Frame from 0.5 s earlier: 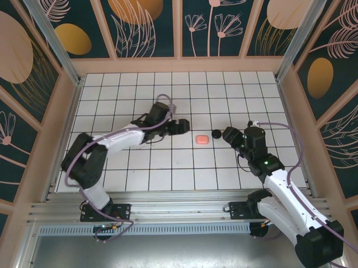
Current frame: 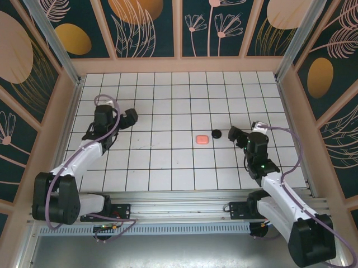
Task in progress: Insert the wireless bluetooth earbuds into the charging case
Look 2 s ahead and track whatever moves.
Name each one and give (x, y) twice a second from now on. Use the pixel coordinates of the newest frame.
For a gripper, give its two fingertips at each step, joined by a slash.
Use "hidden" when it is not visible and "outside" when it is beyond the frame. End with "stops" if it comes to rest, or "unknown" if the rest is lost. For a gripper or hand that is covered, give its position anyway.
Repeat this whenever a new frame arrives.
robot's left gripper: (116, 119)/(133, 113) (92, 129)/(111, 123) (93, 128)/(112, 124) (95, 122)/(115, 120) (96, 122)/(116, 120)
robot's right gripper: (235, 127)/(254, 134) (244, 129)/(263, 134) (238, 123)/(257, 125) stops

